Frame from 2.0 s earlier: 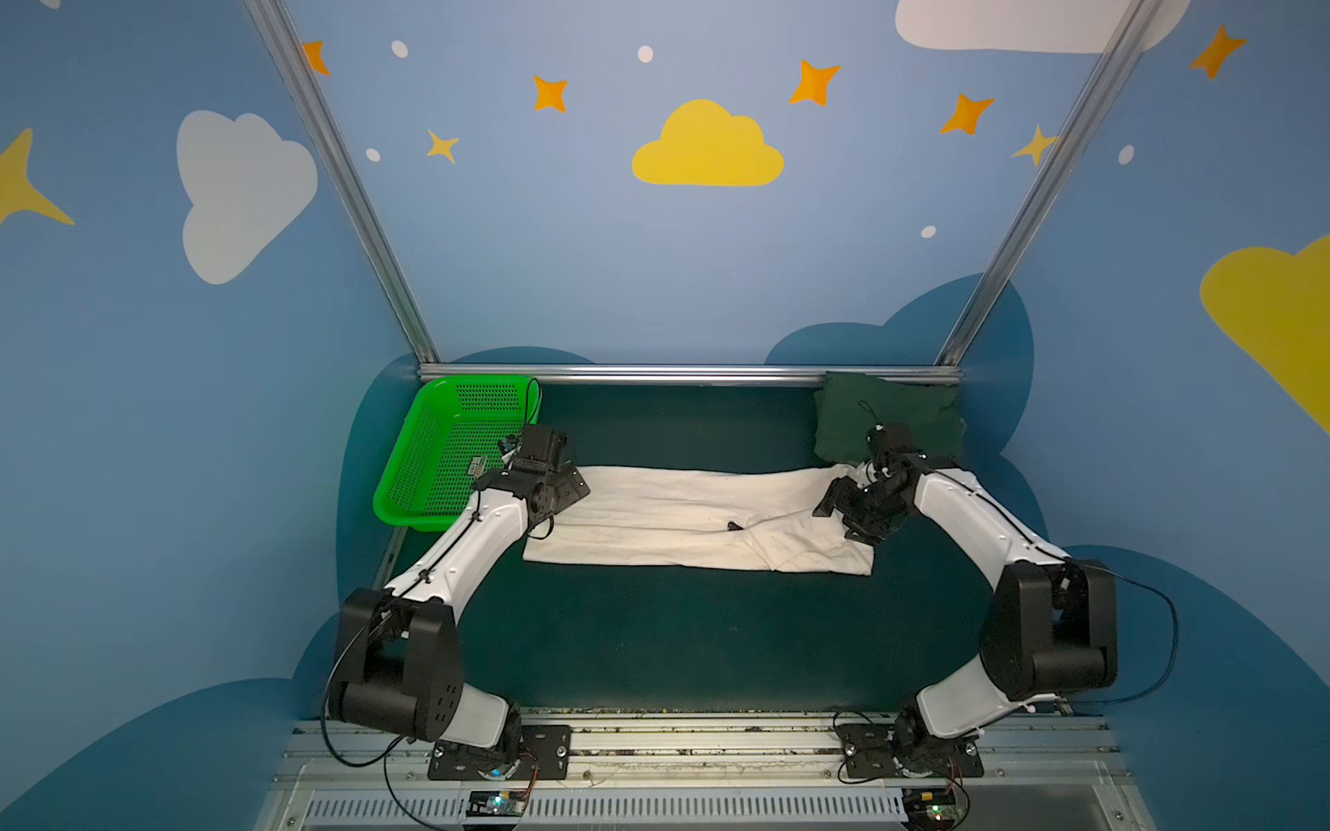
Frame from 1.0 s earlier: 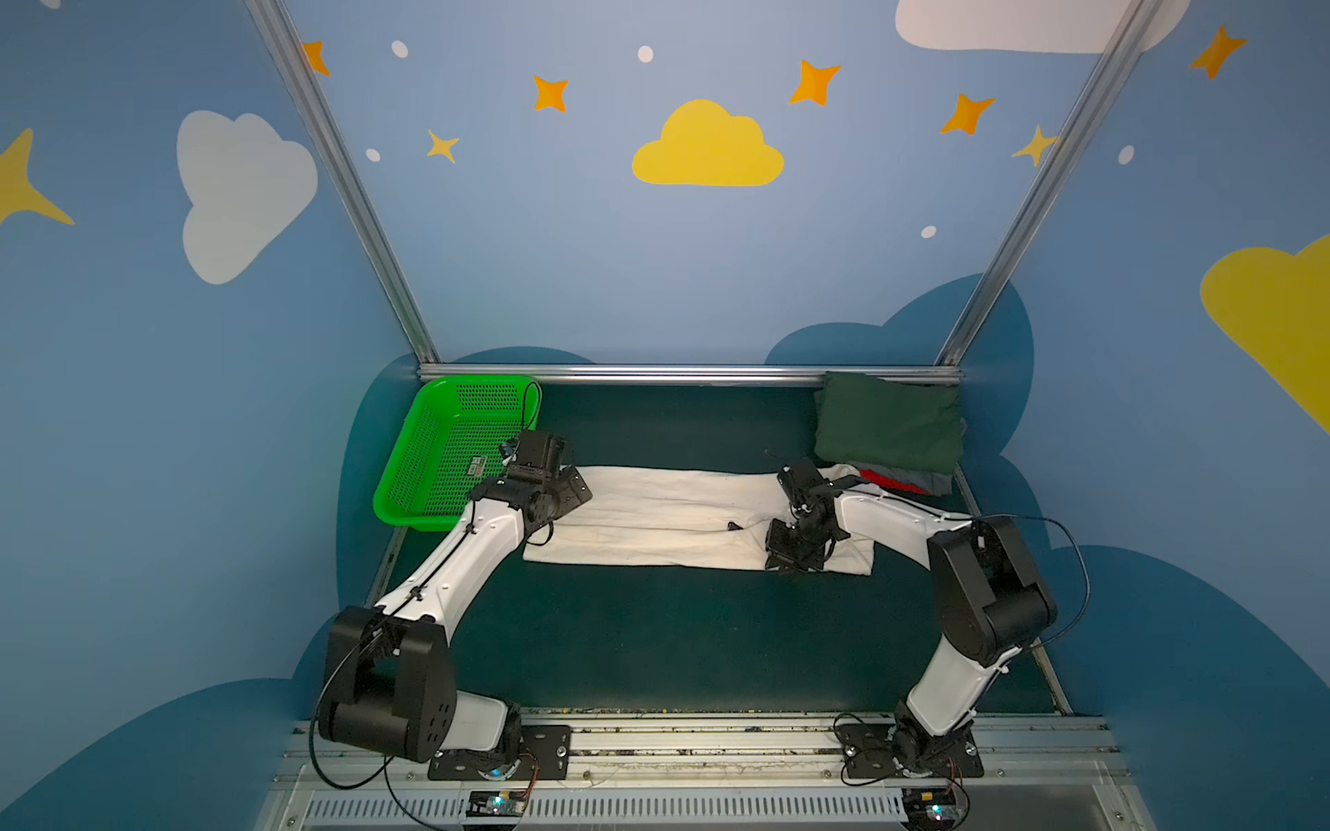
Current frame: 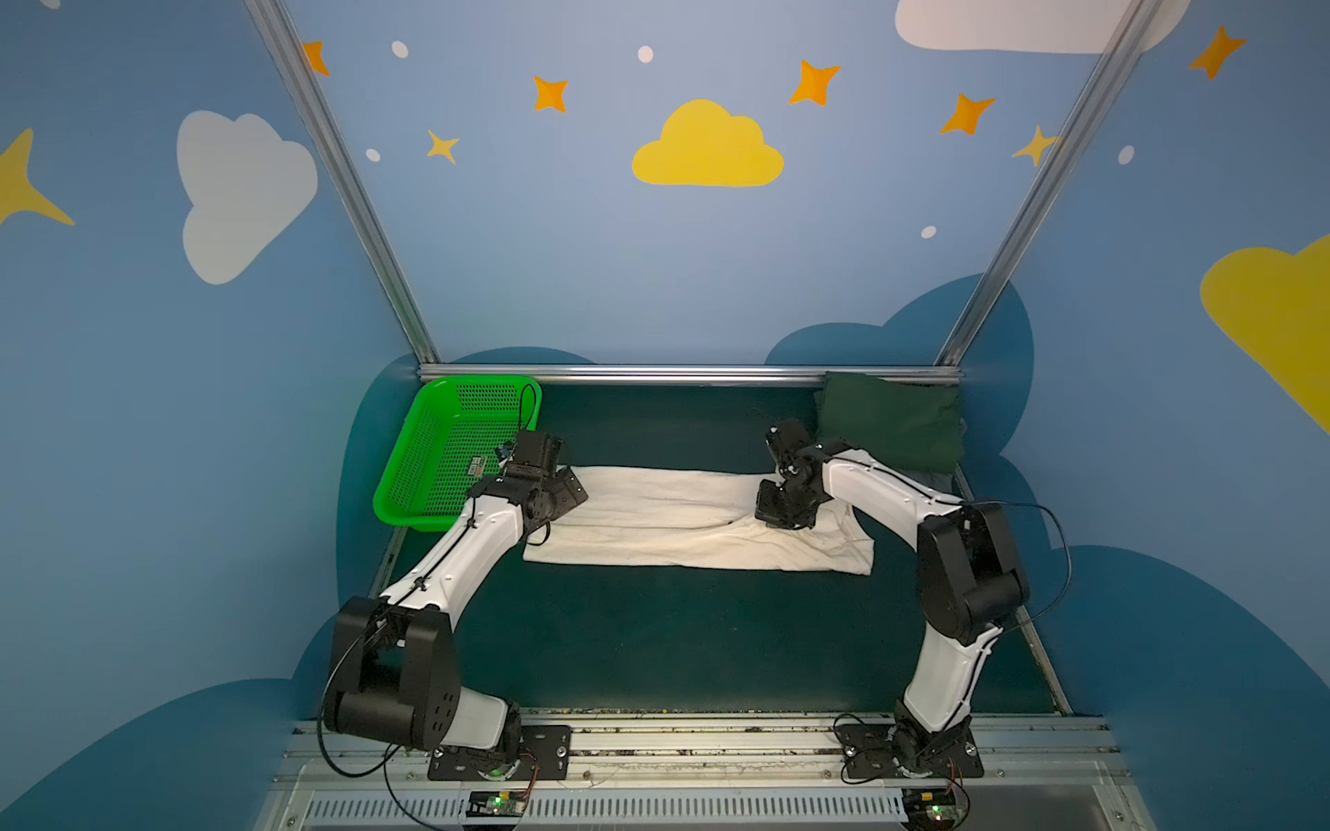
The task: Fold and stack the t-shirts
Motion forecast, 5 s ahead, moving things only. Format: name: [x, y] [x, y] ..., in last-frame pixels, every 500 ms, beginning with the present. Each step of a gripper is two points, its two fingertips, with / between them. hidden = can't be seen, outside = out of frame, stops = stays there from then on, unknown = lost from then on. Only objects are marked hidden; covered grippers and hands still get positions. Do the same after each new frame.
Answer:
robot's left gripper: [525, 519]/[569, 492] [523, 520]/[569, 493] [526, 519]/[572, 494] [577, 531]/[627, 520] [610, 548]/[657, 546] [604, 540]/[650, 536] [595, 530]/[640, 521] [592, 528]/[637, 518] [615, 533]/[662, 530] [619, 546]/[663, 550] [603, 538]/[647, 540]
robot's right gripper: [766, 523]/[766, 523] [773, 498]/[773, 498] [770, 478]/[784, 479] [825, 496]/[858, 503] [821, 506]/[851, 516] [833, 530]/[858, 541] [840, 536]/[866, 548] stops

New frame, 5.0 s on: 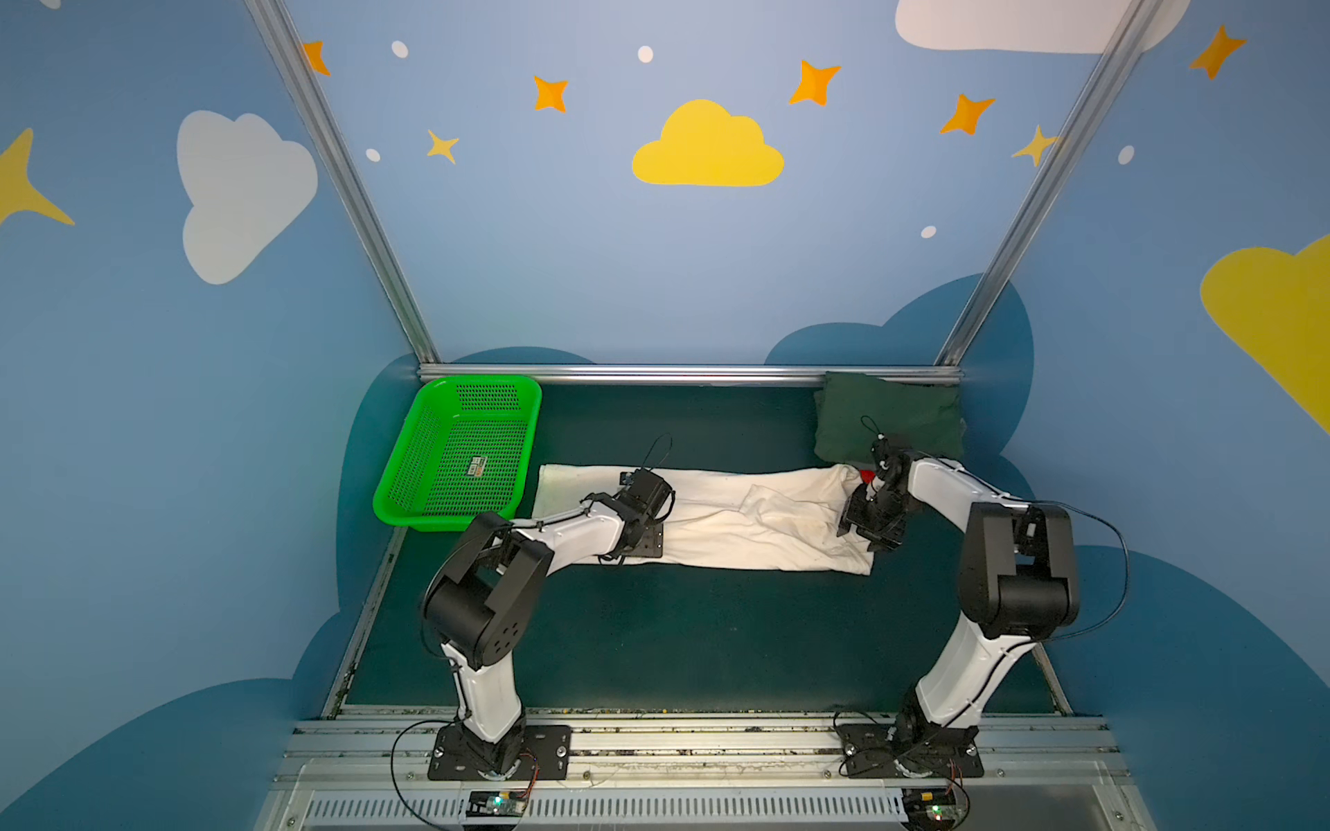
robot's left gripper: [603, 538]/[647, 540] [597, 525]/[641, 526] [599, 527]/[640, 524] [595, 531]/[633, 524] [594, 522]/[631, 515] [592, 509]/[629, 501] [584, 491]/[621, 485] [574, 478]/[618, 472] [568, 474]/[616, 462] [583, 498]/[631, 485] [596, 500]/[642, 488]
robot's right gripper: [842, 533]/[868, 546] [842, 534]/[867, 546] [822, 514]/[852, 522] [759, 543]/[785, 545] [759, 550]/[782, 552] [763, 550]/[784, 553] [764, 551]/[785, 554] [764, 552]/[786, 555] [763, 546]/[806, 553] [808, 516]/[853, 530] [847, 524]/[886, 545]

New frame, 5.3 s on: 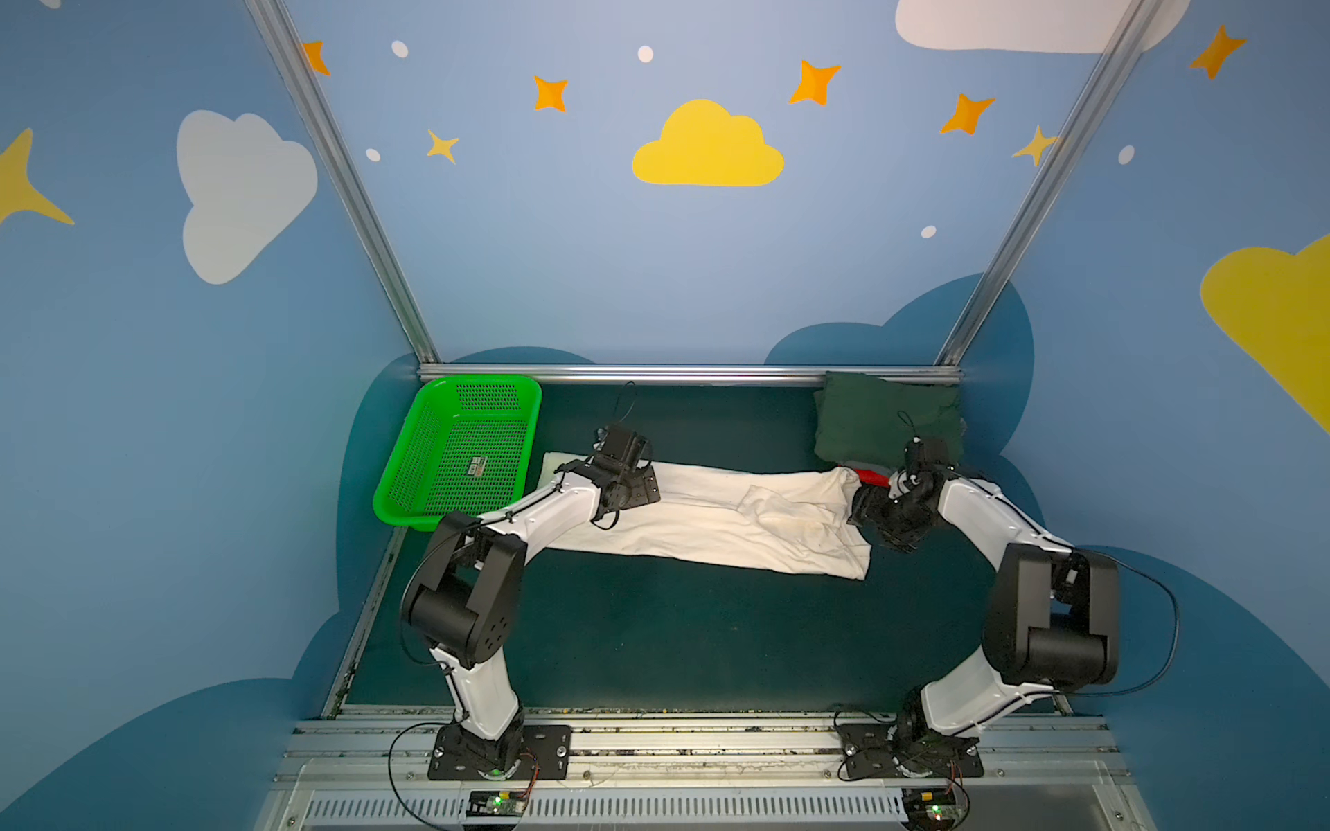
robot's right gripper: [852, 520]/[879, 537] [846, 520]/[867, 534] [823, 500]/[842, 508] [820, 507]/[836, 512] [817, 515]/[834, 522] [814, 516]/[829, 524] [821, 521]/[821, 521] [820, 492]/[820, 492] [821, 473]/[821, 473] [819, 459]/[819, 459] [812, 461]/[851, 472]

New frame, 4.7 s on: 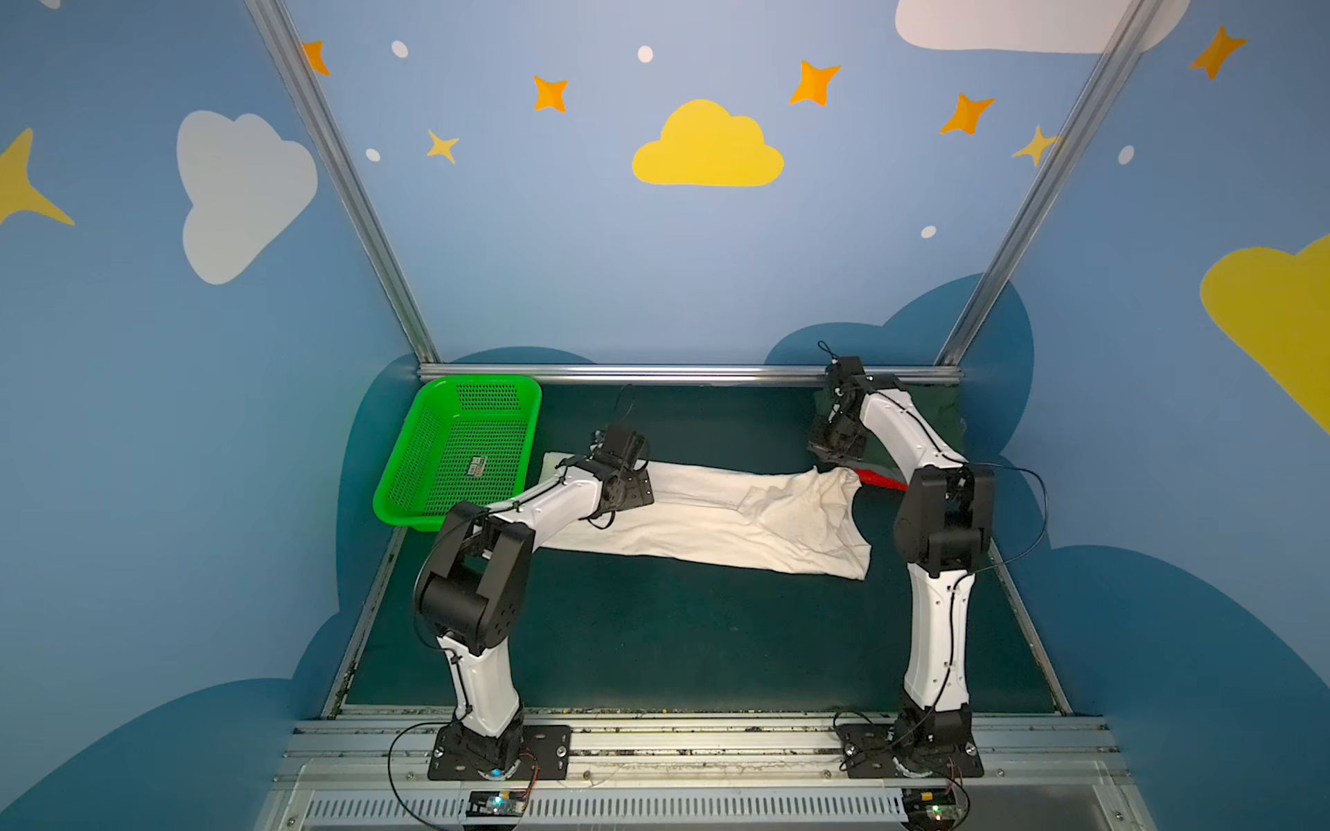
white t-shirt: [700, 513] [700, 513] [700, 513] [700, 513] [695, 510] [685, 506] [679, 503] [684, 511] [691, 527] [689, 537] [687, 547]
robot's left gripper: [593, 500]/[639, 490] [613, 481]/[659, 471] [581, 495]/[625, 480] [571, 519]/[614, 503] [570, 522]/[613, 507] [568, 541]/[611, 524] [570, 541]/[598, 532] [600, 560]/[616, 557] [632, 602]/[649, 601] [589, 621]/[624, 614] [562, 607]/[598, 597]
robot's right gripper: [825, 458]/[825, 458] [818, 464]/[861, 476] [774, 516]/[816, 521] [762, 513]/[802, 518] [753, 512]/[792, 515] [735, 503]/[773, 504] [729, 497]/[766, 496] [732, 493]/[769, 494] [732, 484]/[769, 485] [756, 465]/[797, 470] [765, 505]/[803, 510]

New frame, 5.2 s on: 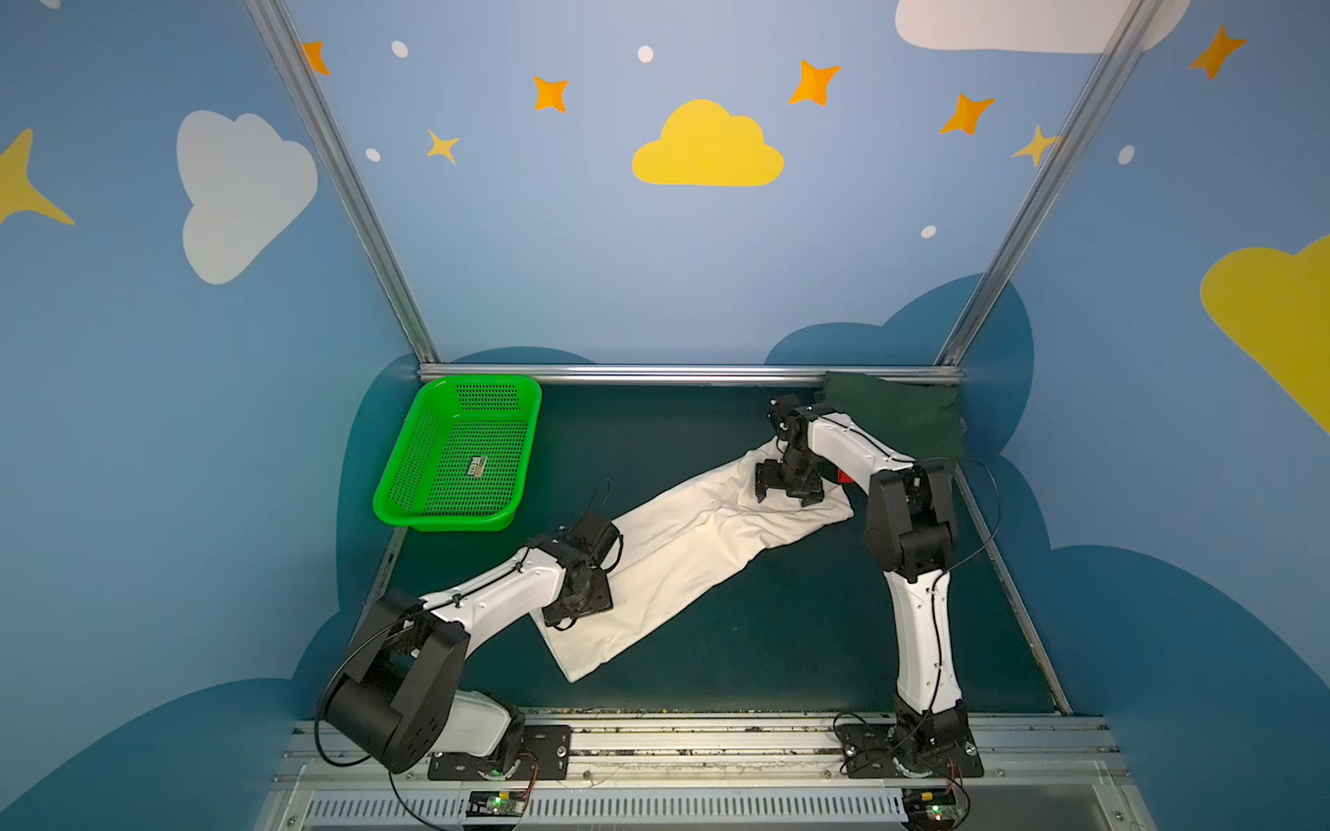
white t-shirt: [686, 551] [687, 545] [692, 543] [684, 555] [684, 555] [684, 555] [684, 555] [672, 554] [652, 553] [638, 551] [650, 545]
robot's left gripper: [564, 612]/[600, 603] [580, 616]/[615, 608] [621, 619]/[656, 616] [608, 583]/[656, 574] [629, 518]/[679, 510] [645, 483]/[691, 477] [641, 460]/[681, 459] [673, 472]/[694, 472] [683, 474]/[683, 474] [603, 479]/[604, 479] [650, 470]/[652, 468]
robot's right gripper: [760, 501]/[798, 505] [748, 487]/[785, 489] [736, 476]/[772, 480] [752, 456]/[792, 463] [786, 487]/[830, 497] [807, 533]/[852, 548] [807, 547]/[852, 562] [806, 547]/[851, 562] [808, 548]/[853, 563] [803, 546]/[847, 562] [795, 534]/[837, 551]

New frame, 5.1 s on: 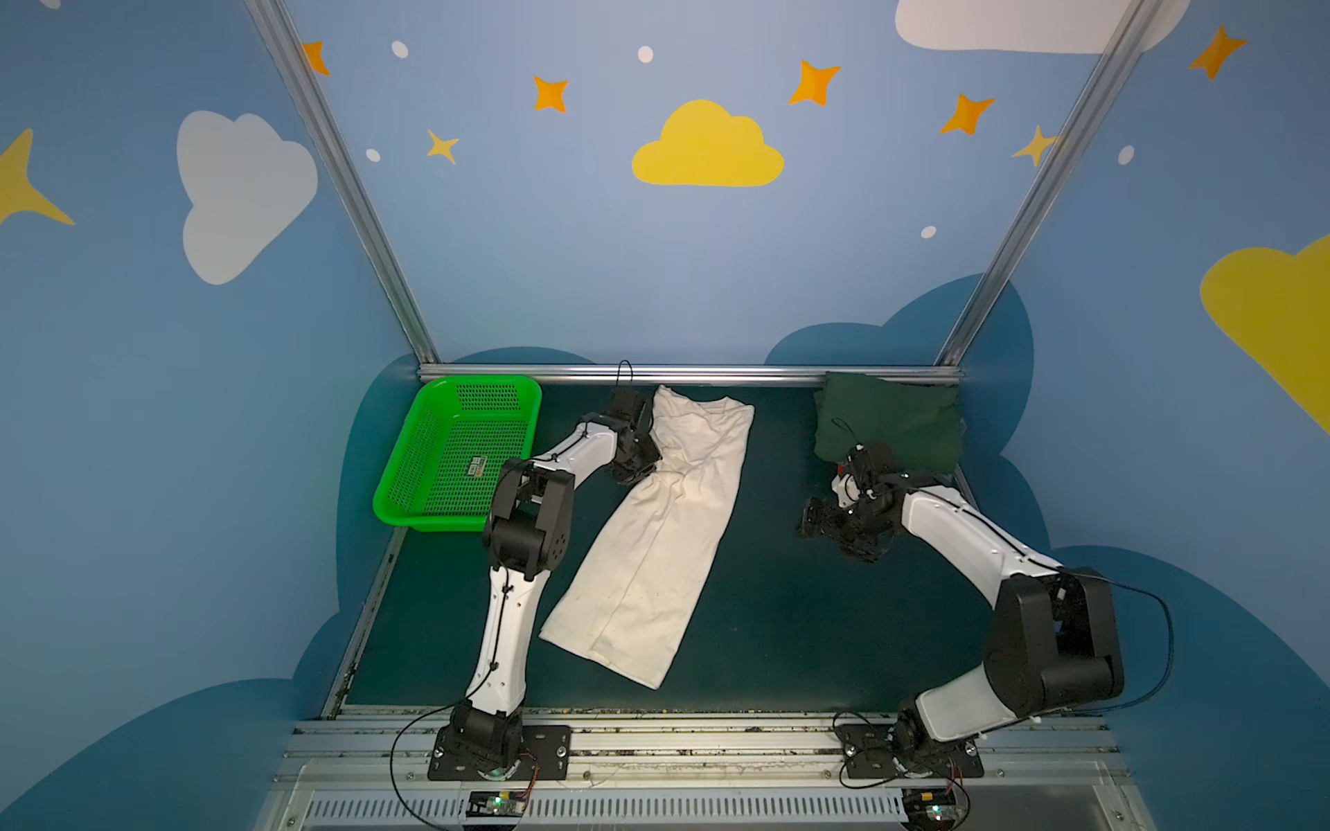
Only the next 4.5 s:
white t-shirt: [652, 544] [652, 544] [652, 544] [652, 544] [678, 546] [703, 549] stops
robot's left gripper: [648, 470]/[650, 468] [601, 489]/[638, 465] [556, 547]/[599, 521] [541, 614]/[582, 589] [546, 617]/[588, 590] [567, 603]/[613, 582] [599, 622]/[648, 610] [616, 657]/[659, 649] [648, 663]/[678, 660] [670, 672]/[674, 671]
robot's right gripper: [793, 532]/[835, 549] [780, 555]/[822, 572] [724, 610]/[766, 620] [662, 617]/[683, 620] [684, 614]/[684, 614] [760, 610]/[770, 613] [776, 639]/[813, 651] [776, 673]/[804, 683] [772, 682]/[791, 690] [777, 687]/[777, 687]

